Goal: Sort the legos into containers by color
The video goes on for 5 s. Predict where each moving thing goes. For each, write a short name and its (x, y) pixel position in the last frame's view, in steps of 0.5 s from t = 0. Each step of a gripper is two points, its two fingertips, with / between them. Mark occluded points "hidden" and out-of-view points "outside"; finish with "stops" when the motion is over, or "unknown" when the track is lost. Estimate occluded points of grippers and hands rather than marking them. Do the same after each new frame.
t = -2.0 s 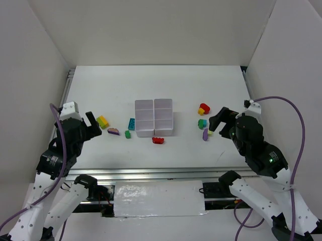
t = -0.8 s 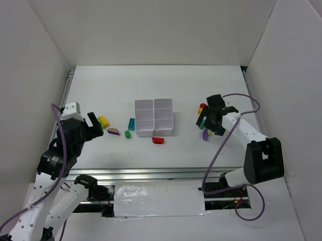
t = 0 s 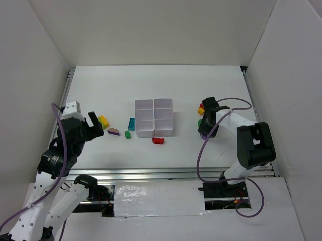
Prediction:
purple rounded lego: (204, 135) (193, 133) (157, 134) hidden hidden hidden (154, 153) (153, 156) (153, 157) (156, 153) (152, 152)
robot's left gripper: (82, 127)/(100, 122) (85, 127)/(103, 123) (126, 122)/(138, 120) (147, 131)/(157, 130) (153, 130)/(157, 130) (151, 132)/(154, 134) (155, 144)/(155, 149) (155, 146)/(154, 152) (155, 147)/(154, 152) (155, 142)/(156, 147) (153, 143)/(154, 148)
robot's right gripper: (202, 134)/(209, 137) (189, 132)/(197, 133) (156, 139)/(163, 134) (150, 139)/(157, 133) (151, 137)/(158, 132) (159, 146)/(170, 132) (156, 151)/(161, 140) (156, 152)/(156, 146) (156, 152)/(157, 147) (162, 144)/(163, 139) (162, 145)/(164, 137)

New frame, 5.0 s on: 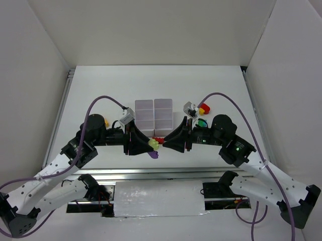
purple rounded lego: (152, 152) (152, 152) (152, 151) (152, 151) (152, 153) (152, 155) (153, 153) (156, 150) (155, 148) (147, 136) (125, 132)
pale lime lego: (153, 144) (153, 144) (153, 143) (153, 142) (153, 144) (154, 146) (154, 145) (156, 142) (162, 135) (167, 119) hidden
robot's left gripper: (153, 143)/(154, 148) (153, 143)/(153, 149) (153, 141)/(153, 147) (153, 141)/(153, 146) (153, 142)/(153, 147) (153, 145)/(153, 151) (154, 143)/(154, 149) (155, 141)/(155, 147) (154, 140)/(155, 145) (143, 122)/(147, 125) (114, 120)/(121, 121)
robot's right gripper: (162, 144)/(164, 138) (158, 155)/(159, 141) (153, 156)/(153, 146) (153, 154)/(153, 149) (155, 159)/(156, 144) (154, 149)/(154, 140) (155, 147)/(155, 141) (157, 145)/(158, 139) (164, 137)/(165, 131) (167, 115)/(172, 113) (164, 99)/(170, 99)

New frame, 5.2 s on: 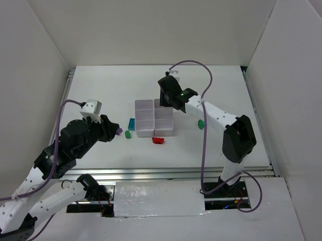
purple rounded lego: (118, 131) (118, 134) (119, 134) (123, 137) (135, 145) (143, 150) (143, 150) (143, 142) hidden hidden hidden
robot's left gripper: (112, 123)/(119, 124) (113, 126)/(119, 128) (114, 127)/(120, 128) (118, 127)/(124, 129) (142, 140)/(144, 146) (144, 142)/(145, 148) (144, 140)/(145, 147) (129, 118)/(142, 124) (95, 122)/(113, 121) (94, 129)/(112, 129) (95, 129)/(114, 129)
robot's right gripper: (163, 102)/(169, 102) (163, 104)/(169, 104) (160, 104)/(170, 104) (147, 121)/(158, 116) (145, 153)/(145, 139) (144, 155)/(143, 146) (144, 154)/(143, 148) (142, 146)/(144, 141) (151, 115)/(157, 114) (164, 110)/(170, 109) (165, 118)/(170, 116)

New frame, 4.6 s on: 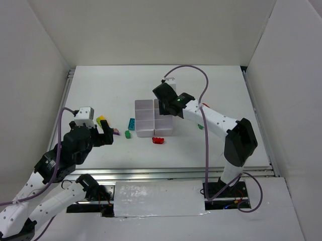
robot's left gripper: (94, 129)/(113, 129) (96, 129)/(114, 129) (97, 129)/(116, 130) (99, 129)/(117, 130) (100, 129)/(118, 130) (99, 128)/(118, 130) (92, 131)/(111, 130) (87, 132)/(107, 129) (84, 130)/(103, 125) (83, 125)/(101, 119) (94, 115)/(110, 107)
robot's right gripper: (164, 110)/(170, 110) (164, 119)/(170, 117) (164, 116)/(168, 112) (164, 119)/(167, 113) (160, 122)/(169, 108) (166, 107)/(182, 98) (184, 106)/(202, 108) (189, 106)/(207, 109) (196, 107)/(213, 111) (184, 108)/(201, 112) (185, 105)/(202, 111)

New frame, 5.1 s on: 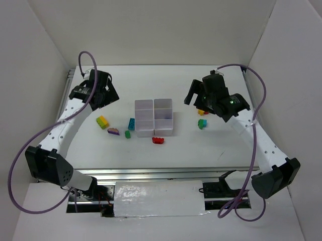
green lego: (201, 124) (201, 124) (201, 124) (201, 124) (200, 124) (198, 124) (199, 125) (197, 126) (178, 110) (167, 102) (164, 102)
small light blue lego: (204, 123) (204, 123) (204, 123) (204, 123) (204, 123) (202, 124) (203, 125) (201, 125) (183, 110) (171, 103) (168, 104)
robot's left gripper: (98, 106)/(114, 99) (97, 107)/(114, 101) (93, 106)/(111, 100) (92, 109)/(111, 104) (93, 109)/(111, 104) (96, 112)/(114, 108) (104, 112)/(121, 108) (101, 114)/(118, 109) (137, 109)/(152, 110) (152, 104)/(164, 107) (160, 104)/(166, 106)
robot's right gripper: (186, 100)/(203, 107) (199, 116)/(216, 122) (198, 123)/(214, 127) (197, 121)/(209, 124) (198, 122)/(205, 123) (197, 123)/(204, 125) (198, 120)/(206, 122) (198, 125)/(205, 127) (174, 104)/(182, 107) (164, 99)/(173, 103) (162, 99)/(171, 103)

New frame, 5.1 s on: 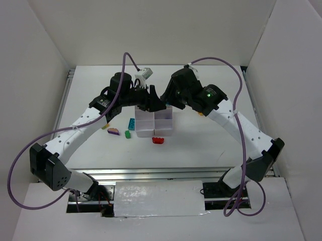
green lego: (164, 102) (164, 102) (165, 101) (167, 101) (172, 102) (173, 105) (170, 103) (165, 97) (161, 93) (157, 95) (155, 97)
small light blue lego: (168, 104) (169, 104) (169, 103) (172, 103) (178, 103) (178, 106) (178, 108) (185, 108) (201, 102) (207, 110) (208, 115)
robot's left gripper: (160, 105)/(166, 107) (160, 106)/(164, 107) (162, 106)/(165, 108) (164, 106)/(167, 108) (170, 108)/(171, 110) (170, 109)/(171, 112) (166, 107)/(168, 109) (161, 102)/(163, 104) (156, 99)/(161, 99) (150, 100)/(155, 100) (149, 103)/(155, 104)
robot's right gripper: (162, 99)/(170, 102) (160, 99)/(169, 103) (158, 97)/(171, 103) (172, 105)/(181, 105) (177, 108)/(178, 104) (178, 106)/(178, 103) (179, 108)/(179, 106) (182, 107)/(184, 106) (203, 102)/(209, 104) (210, 111)/(215, 113) (209, 113)/(215, 115)

